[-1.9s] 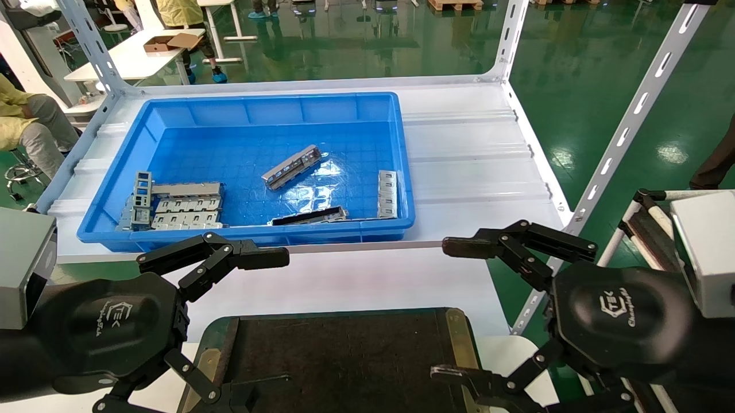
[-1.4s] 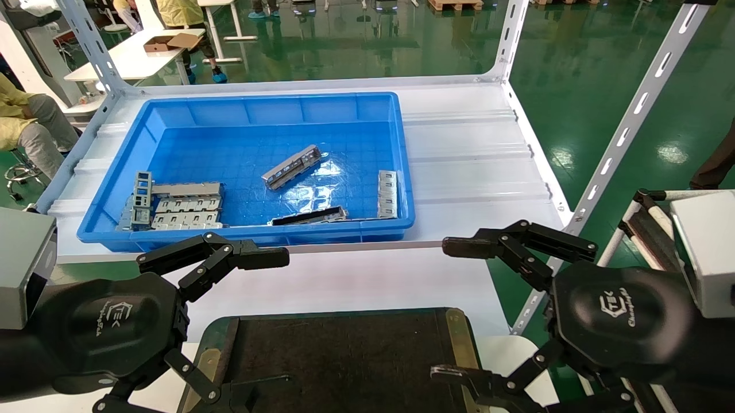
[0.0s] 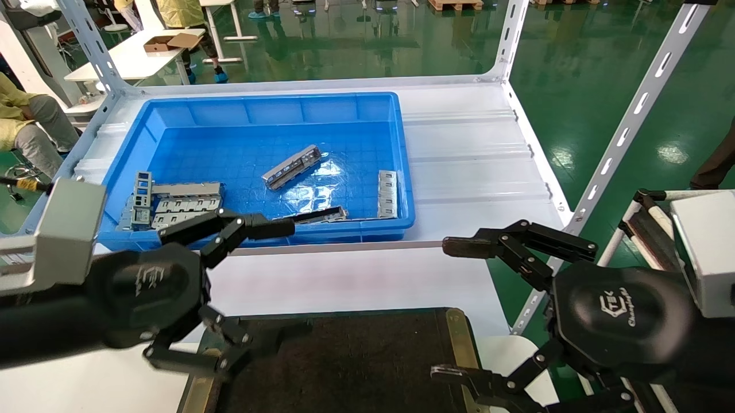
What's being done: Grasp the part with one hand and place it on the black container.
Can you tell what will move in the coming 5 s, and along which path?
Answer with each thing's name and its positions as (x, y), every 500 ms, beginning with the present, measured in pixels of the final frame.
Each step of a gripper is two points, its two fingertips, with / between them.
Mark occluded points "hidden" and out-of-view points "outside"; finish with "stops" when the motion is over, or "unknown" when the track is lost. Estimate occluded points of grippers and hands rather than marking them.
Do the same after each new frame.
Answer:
perforated metal bracket: (292, 168) (292, 168) (292, 168) (292, 168) (292, 168) (292, 168) (293, 168) (294, 168) (295, 162) (302, 141) (320, 117)
robot's left gripper: (282, 300)/(269, 222) (297, 238)/(275, 181) (299, 180)/(270, 142) (296, 156)/(264, 129) (286, 159)/(253, 135) (279, 166)/(247, 144) (276, 169)/(251, 153) (272, 170)/(261, 162) (269, 168)/(266, 165) (273, 138)/(270, 136) (288, 112)/(285, 110)
robot's right gripper: (454, 383)/(454, 250) (454, 383)/(454, 250) (454, 383)/(454, 250) (454, 383)/(454, 250) (454, 383)/(454, 250) (452, 380)/(452, 251) (441, 360)/(442, 263) (430, 329)/(431, 285) (428, 311)/(428, 301) stops

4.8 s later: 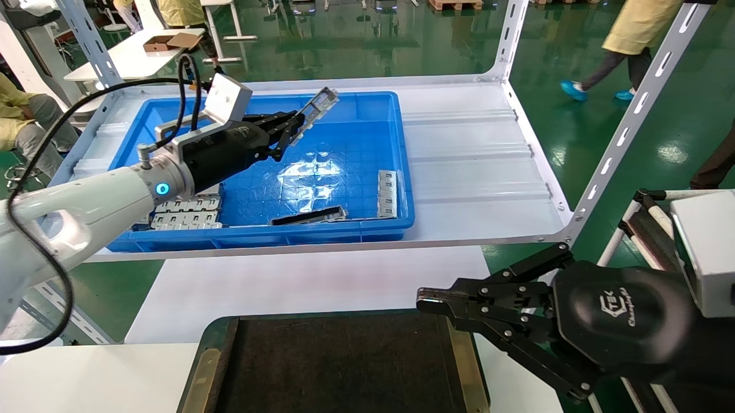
perforated metal bracket: (311, 117) (334, 117) (373, 198) (397, 342) (378, 372) (350, 369) (349, 349) (340, 349) (339, 350) (341, 352) (345, 356)
robot's left gripper: (281, 117)/(278, 115) (300, 120)/(297, 117) (327, 188)/(325, 184) (355, 331)/(354, 326) (351, 389)/(349, 386) (330, 380)/(326, 379) (329, 359)/(326, 360) (321, 356)/(318, 357) stops

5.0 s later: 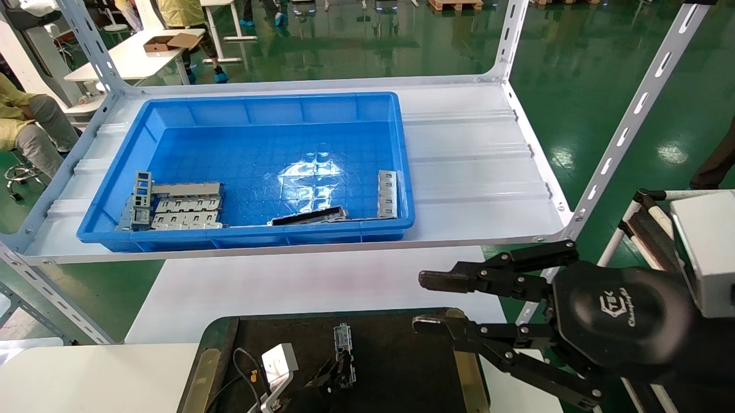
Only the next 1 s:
robot's left gripper: (325, 359)/(318, 362) (324, 344)/(305, 349) (303, 338)/(273, 338)
robot's right gripper: (428, 318)/(429, 294) (435, 346)/(436, 272) (448, 373)/(448, 255)

